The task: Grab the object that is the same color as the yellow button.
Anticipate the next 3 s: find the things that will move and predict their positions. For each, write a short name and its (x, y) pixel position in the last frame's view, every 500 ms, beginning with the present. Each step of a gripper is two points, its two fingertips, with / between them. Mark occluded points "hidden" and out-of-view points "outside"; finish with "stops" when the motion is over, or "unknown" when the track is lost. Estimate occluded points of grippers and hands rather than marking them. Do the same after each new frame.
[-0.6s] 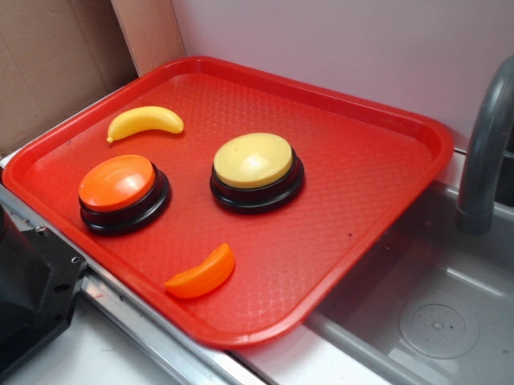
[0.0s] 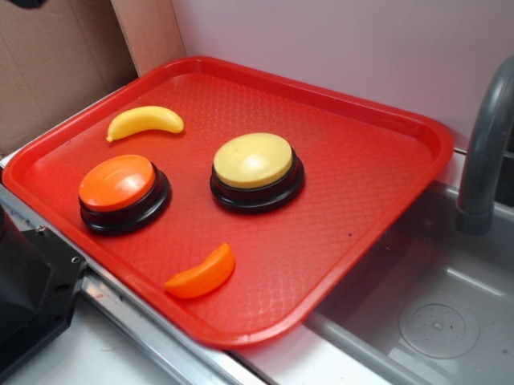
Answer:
robot's right gripper: outside/(37, 3) (71, 13)/(79, 48) (119, 58)/(115, 93) (144, 103)/(140, 136) (154, 111)/(151, 143) (160, 118)/(161, 138) (145, 112)/(154, 132)

